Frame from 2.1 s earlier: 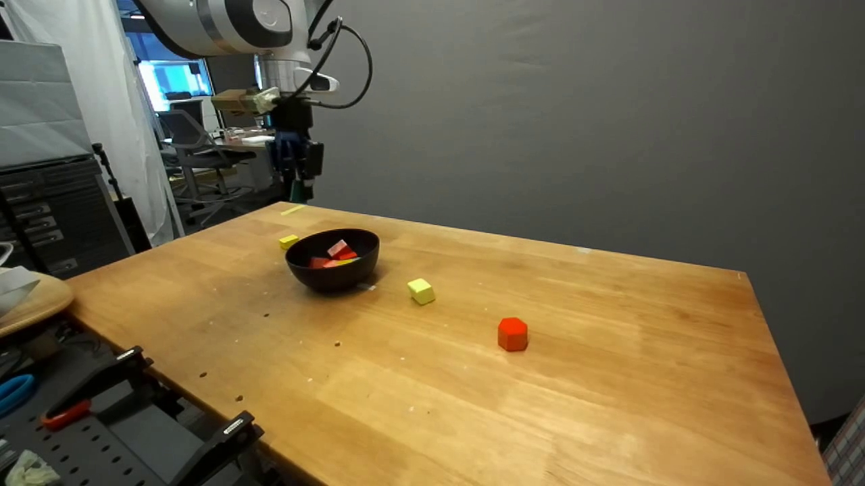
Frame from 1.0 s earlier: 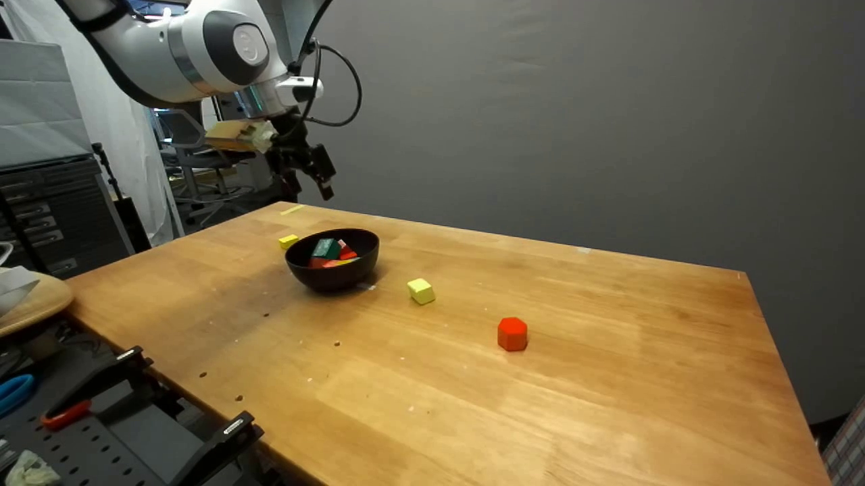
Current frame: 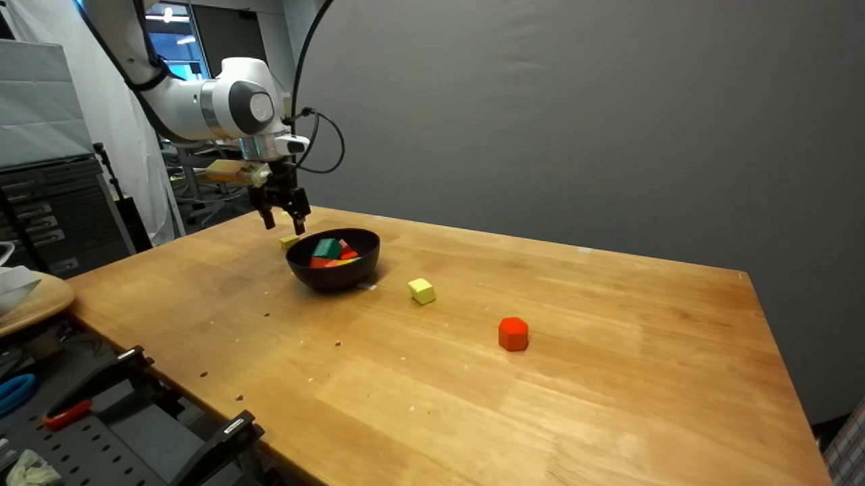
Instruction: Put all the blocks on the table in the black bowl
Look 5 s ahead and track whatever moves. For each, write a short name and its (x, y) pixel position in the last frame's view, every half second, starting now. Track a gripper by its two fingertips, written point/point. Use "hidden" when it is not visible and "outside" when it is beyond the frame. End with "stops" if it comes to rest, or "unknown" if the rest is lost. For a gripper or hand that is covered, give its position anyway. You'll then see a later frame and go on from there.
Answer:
yellow block: (289, 244) (290, 244) (296, 243) (326, 219) (333, 238) (320, 258) hidden hidden hidden hidden hidden
gripper: (299, 233)/(271, 229) (307, 241)/(286, 239) (308, 243)/(298, 242) (340, 208)/(330, 210) (352, 243)/(341, 243) (332, 252)/(314, 248) (363, 253)/(338, 246) (379, 265)/(357, 254) (414, 266)/(396, 250) (450, 287)/(425, 273) (438, 299)/(414, 285)

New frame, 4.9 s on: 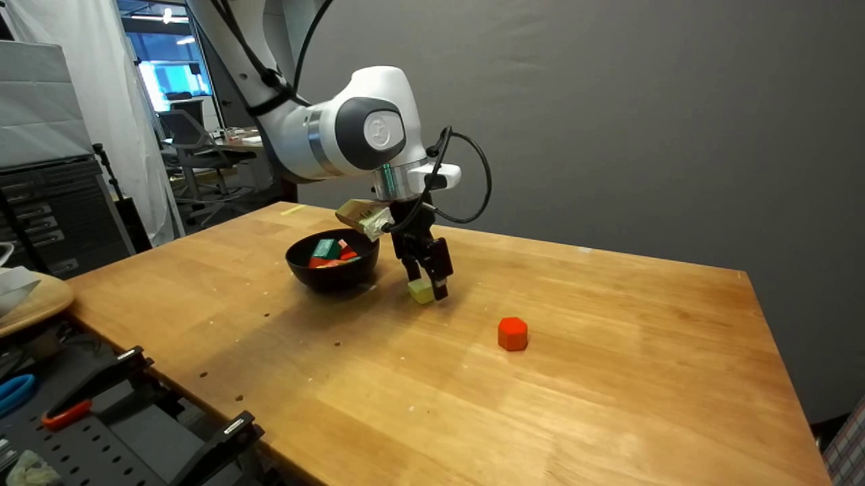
pale yellow-green cube: (422, 292) (417, 285) (388, 231) (361, 201) (351, 224) (362, 247) stops
gripper: (442, 298)/(416, 284) (425, 296)/(414, 288) (434, 236)/(422, 233) (362, 205)/(351, 201) (363, 225)/(349, 216) (412, 223)/(392, 212) (423, 232)/(402, 221) (452, 264)/(434, 246) (505, 325)/(478, 299) (493, 326)/(462, 299) (474, 333)/(443, 302)

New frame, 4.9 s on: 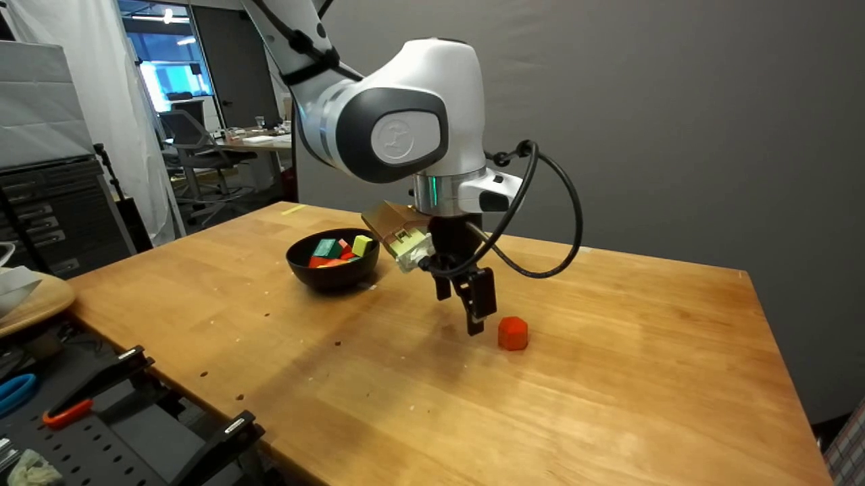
red hexagonal block: (512, 333) (512, 333) (514, 329) (519, 322) (522, 319) (523, 319) (519, 314) (471, 278) (404, 232) (366, 244) (347, 250)
gripper: (475, 333)/(444, 302) (515, 349)/(480, 317) (506, 351)/(487, 325) (512, 337)/(503, 325) (531, 338)/(503, 305) (535, 329)/(510, 302) (535, 334)/(520, 319) (490, 292)/(472, 282) (410, 236)/(391, 232) (333, 237)/(317, 232) (385, 246)/(353, 235)

